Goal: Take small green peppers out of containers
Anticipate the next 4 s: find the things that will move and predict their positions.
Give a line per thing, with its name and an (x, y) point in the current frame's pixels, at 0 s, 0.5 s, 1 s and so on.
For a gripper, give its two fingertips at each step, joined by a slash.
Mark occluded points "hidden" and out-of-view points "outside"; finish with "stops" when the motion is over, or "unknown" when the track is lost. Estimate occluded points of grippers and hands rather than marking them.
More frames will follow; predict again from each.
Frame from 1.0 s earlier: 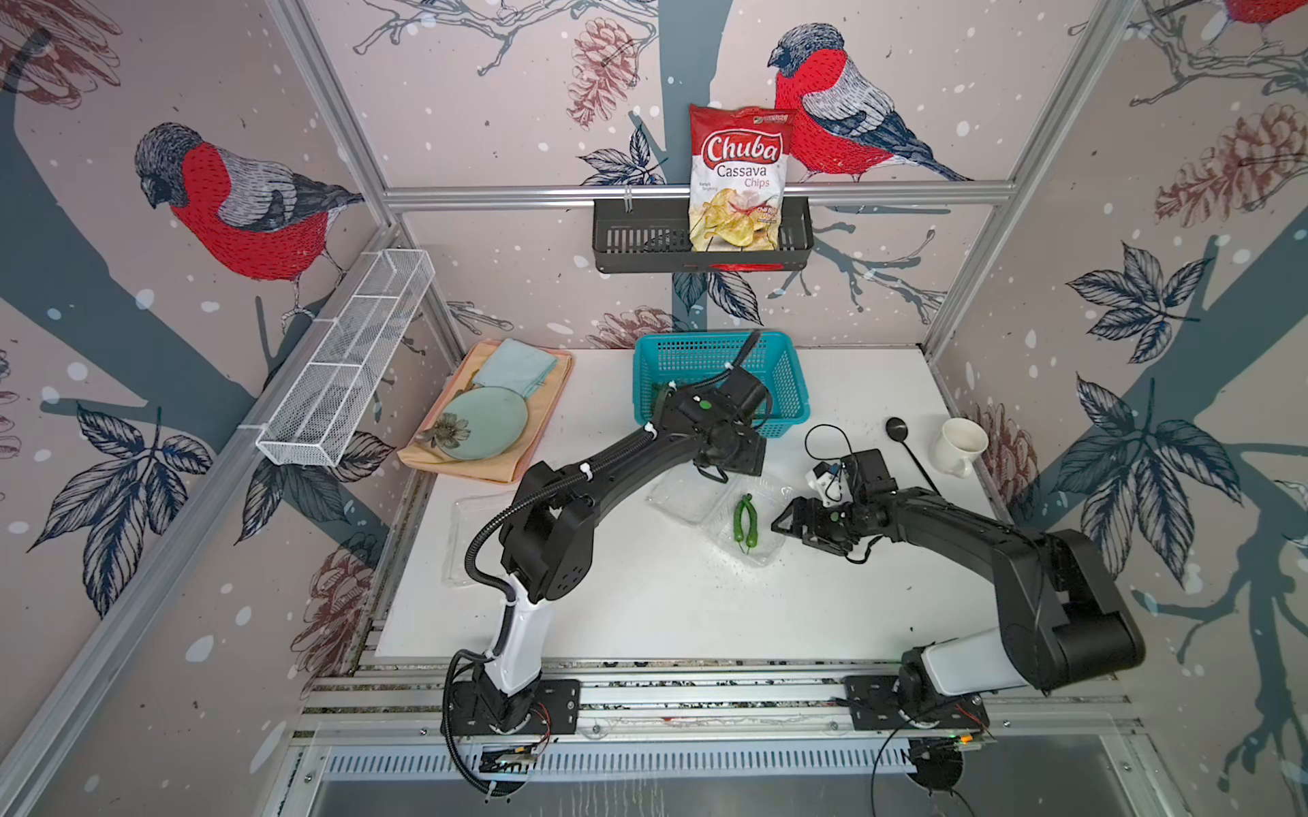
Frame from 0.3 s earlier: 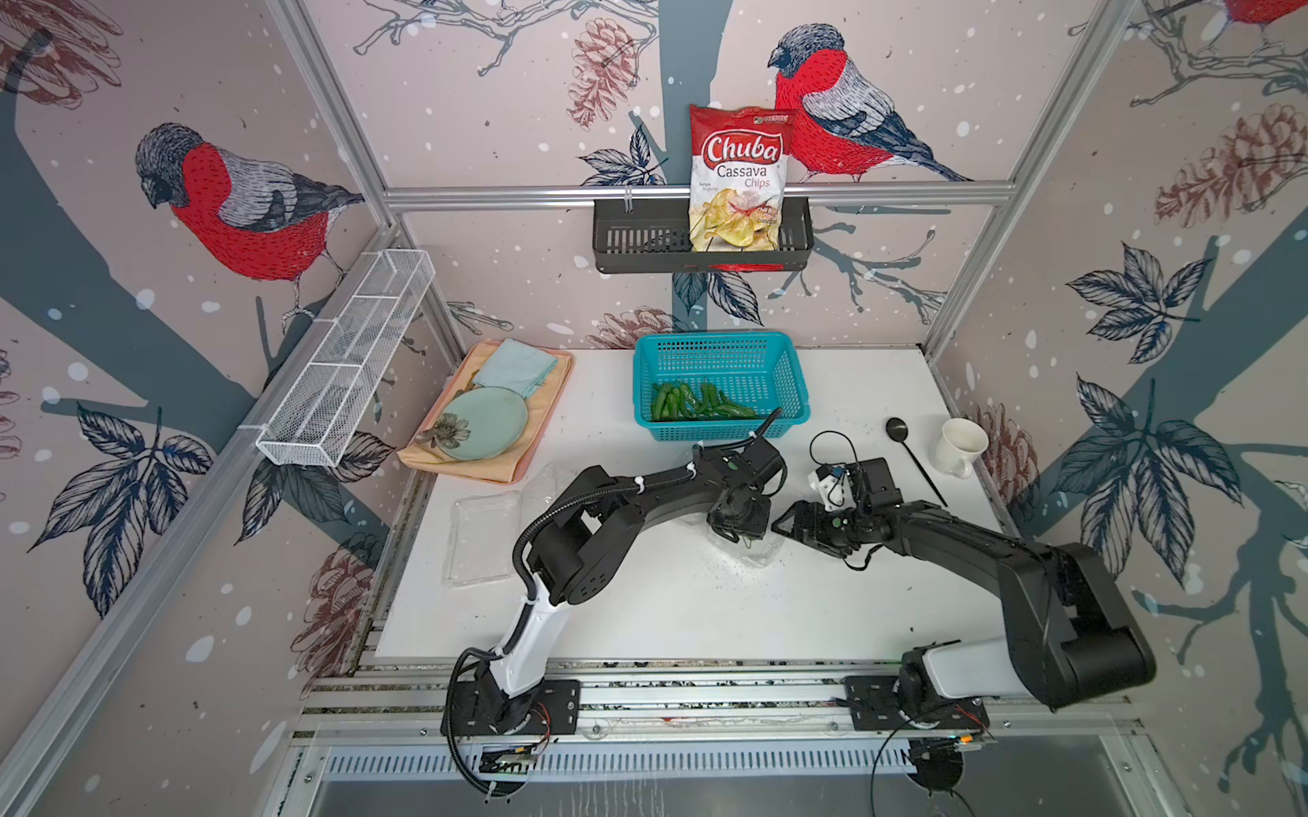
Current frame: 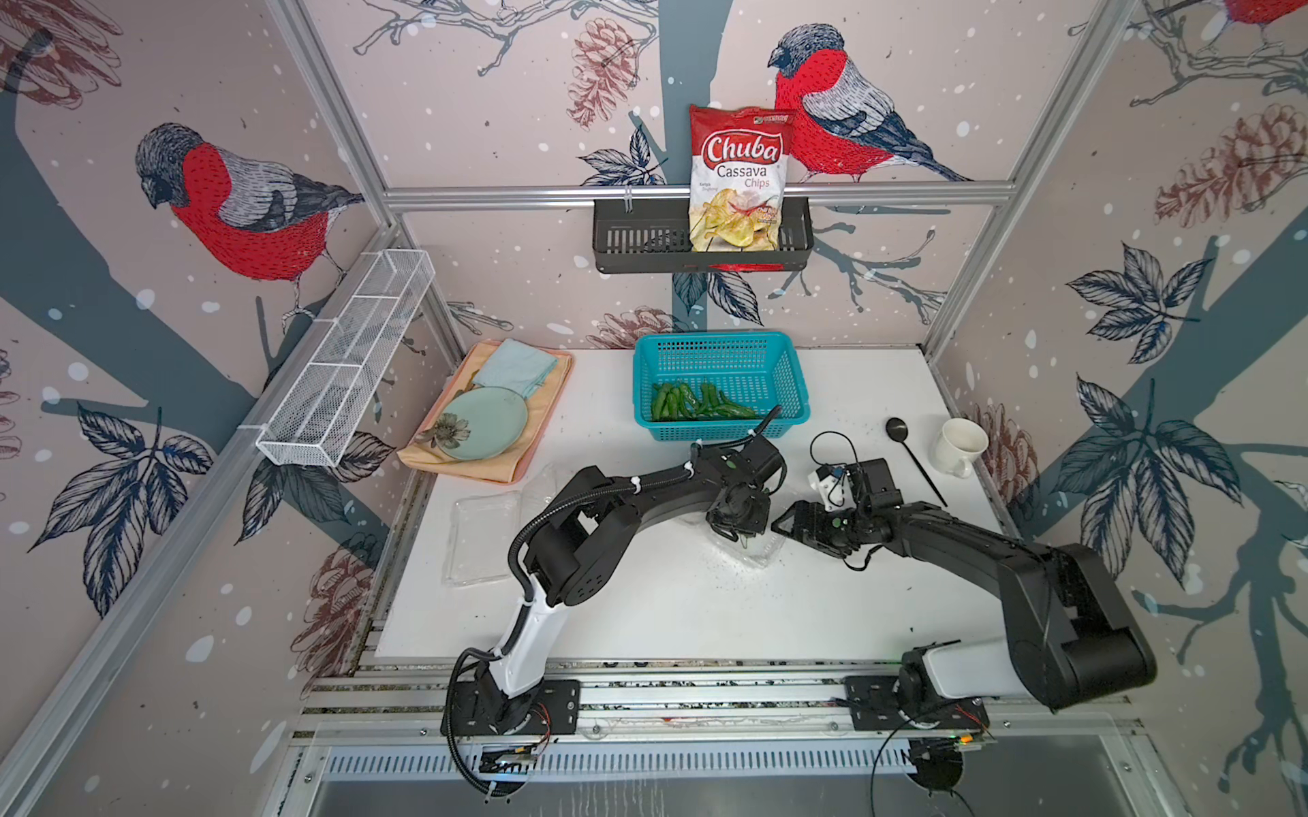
robot's left gripper: (743, 525)/(754, 528) (739, 464)/(750, 467) (702, 370)/(712, 371) (677, 403)/(715, 403) (653, 358)/(702, 355) (528, 438)/(580, 424) (495, 495)/(546, 483) (496, 485)/(547, 477) (510, 459)/(560, 456)
robot's right gripper: (774, 531)/(802, 544) (772, 528)/(800, 542) (770, 526)/(797, 541) (767, 524)/(796, 539) (816, 490)/(857, 509) (874, 452)/(919, 476) (877, 471)/(925, 489) (861, 445)/(911, 456) (867, 453)/(918, 464)

